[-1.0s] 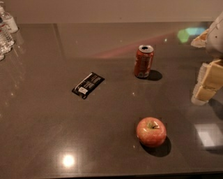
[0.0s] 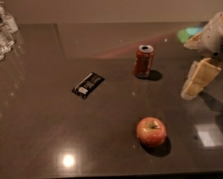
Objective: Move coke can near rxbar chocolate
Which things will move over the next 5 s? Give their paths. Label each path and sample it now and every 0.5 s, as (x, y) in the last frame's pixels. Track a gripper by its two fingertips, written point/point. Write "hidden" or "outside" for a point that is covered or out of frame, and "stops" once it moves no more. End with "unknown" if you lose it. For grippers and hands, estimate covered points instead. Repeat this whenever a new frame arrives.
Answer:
red coke can: (144, 62) (144, 62) (144, 62) (144, 62) (144, 62) (144, 62) (144, 62) (143, 61) (140, 60) (133, 61) (125, 64)
robot gripper: (185, 97)/(185, 45) (171, 92)/(175, 46) (160, 86)/(167, 45) (151, 81)/(160, 43) (147, 76)/(156, 43) (143, 72)/(153, 42) (138, 69)/(144, 47) (137, 64)/(139, 52) (135, 62)/(137, 50) (128, 64)/(130, 51) (121, 67)/(123, 53)

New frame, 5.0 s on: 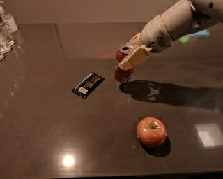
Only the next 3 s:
red coke can: (125, 64) (119, 67) (113, 70) (109, 72) (108, 73) stops
robot gripper: (121, 67)/(123, 53) (115, 70)/(117, 56) (109, 73)/(111, 58) (105, 75)/(107, 60) (104, 75)/(105, 60) stops

